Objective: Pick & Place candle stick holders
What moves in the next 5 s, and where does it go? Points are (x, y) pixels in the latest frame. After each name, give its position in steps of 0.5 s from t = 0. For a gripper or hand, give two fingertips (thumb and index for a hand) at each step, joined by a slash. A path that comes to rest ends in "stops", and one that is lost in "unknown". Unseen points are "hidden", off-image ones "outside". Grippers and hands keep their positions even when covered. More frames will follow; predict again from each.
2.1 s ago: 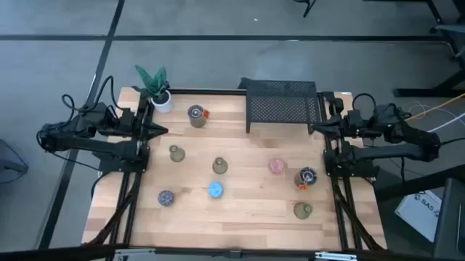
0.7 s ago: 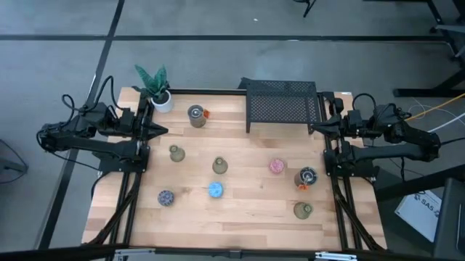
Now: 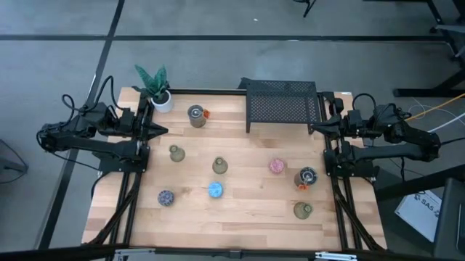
robot's left gripper: (170, 131)/(170, 132) (170, 131)/(170, 132) (170, 131)/(170, 132) (170, 131)/(170, 132) (170, 131)/(170, 132) (165, 124)/(165, 124) (175, 116)/(175, 117) (188, 111)/(188, 112) (199, 94)/(200, 98) (207, 89)/(209, 96) (203, 90)/(210, 100)

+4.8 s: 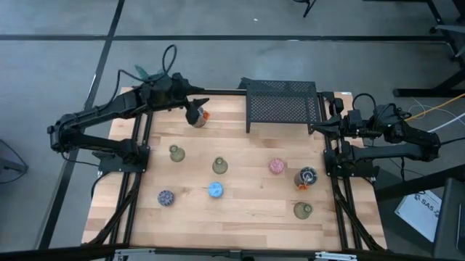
robot's left gripper: (205, 90)/(210, 99) (202, 94)/(210, 104) (199, 96)/(209, 108) (187, 102)/(198, 113) (185, 108)/(196, 119) (187, 114)/(198, 124) (185, 111)/(197, 120) (186, 109)/(197, 119) (185, 117)/(196, 126) (185, 118)/(197, 126) (189, 117)/(201, 125)

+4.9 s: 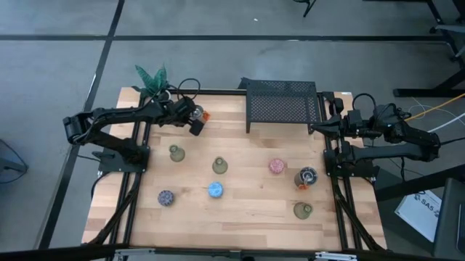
human hand: outside outside outside outside outside (146, 260)/(140, 254) (147, 260)/(142, 255) outside outside outside (162, 259)/(158, 251)
robot's left gripper: (188, 116)/(200, 124) (191, 123)/(203, 131) (189, 110)/(199, 123) (190, 104)/(198, 119) (189, 99)/(193, 115) (186, 91)/(190, 108) (188, 93)/(195, 110) (190, 93)/(197, 110) (199, 91)/(208, 106) (194, 101)/(197, 118) (195, 103)/(195, 120)

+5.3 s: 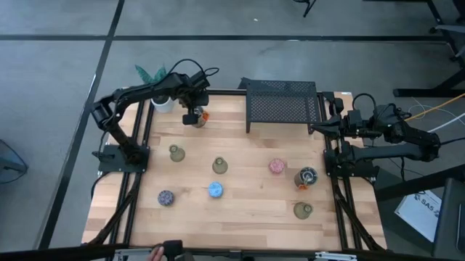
smoky glass candle holder with orange tag: (197, 116) (197, 116) (197, 116) (198, 116) (198, 116) (198, 116) (198, 114) (198, 112) (204, 107) (211, 101) (225, 91)
human hand: (166, 257)/(162, 247) (168, 257)/(165, 246) (170, 256)/(167, 246) (171, 256)/(169, 245) (172, 256)/(170, 245) (171, 256)/(168, 245) (169, 257)/(165, 246) (167, 258)/(161, 248) (171, 258)/(163, 248) (176, 259)/(167, 247) (194, 254)/(186, 238)
robot's left gripper: (195, 102)/(196, 118) (196, 105)/(196, 121) (196, 104)/(196, 120) (196, 107)/(196, 122) (198, 105)/(198, 121) (197, 106)/(198, 121) (197, 106)/(198, 120) (194, 102)/(198, 115) (199, 92)/(205, 106) (206, 87)/(212, 101) (221, 76)/(226, 91)

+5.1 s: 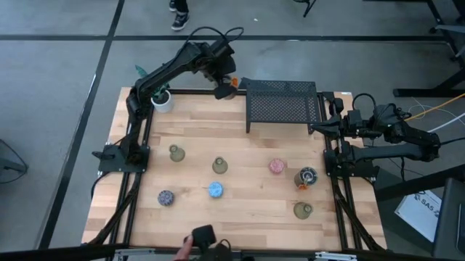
smoky glass candle holder with orange tag: (228, 88) (247, 83) (251, 90) (254, 92) stops
human hand: (198, 253)/(190, 236) (217, 250)/(214, 233) (227, 248)/(224, 235) (230, 248)/(227, 235) (231, 248)/(228, 235) (232, 247)/(229, 234) (233, 246)/(230, 234) (235, 246)/(232, 234) (236, 246)/(233, 234) (237, 246)/(234, 234) (233, 247)/(230, 234)
robot's left gripper: (224, 75)/(229, 89) (243, 70)/(245, 86) (249, 77)/(250, 93) (252, 79)/(252, 95) (253, 82)/(253, 97) (253, 81)/(253, 97) (254, 80)/(254, 96) (255, 80)/(255, 96) (255, 82)/(255, 97) (256, 79)/(256, 96) (256, 73)/(258, 91)

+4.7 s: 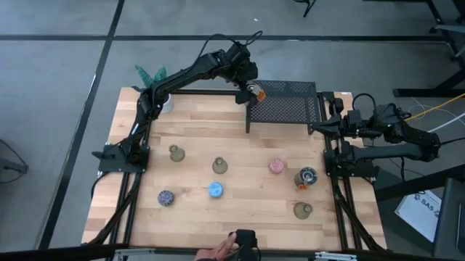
smoky glass candle holder with orange tag: (254, 94) (252, 93) (250, 92) (244, 95) (224, 111) stops
black metal mesh shelf: (282, 104) (285, 104) (288, 104) (291, 104) stops
human hand: (237, 246)/(235, 233) (230, 247)/(226, 235) (223, 248)/(218, 236) (217, 249)/(212, 237) (216, 249)/(211, 237) (209, 253)/(201, 243) (196, 254)/(180, 253) (196, 257)/(183, 252) (196, 260)/(185, 251) (193, 259)/(179, 243) (201, 256)/(190, 242)
robot's left gripper: (257, 79)/(257, 97) (250, 71)/(253, 87) (242, 82)/(243, 89) (242, 87)/(242, 89) (242, 89)/(242, 89) (236, 93)/(236, 93) (231, 94)/(231, 94) (231, 94)/(231, 94) (227, 100)/(227, 100) (226, 98)/(226, 98) (233, 90)/(235, 97)

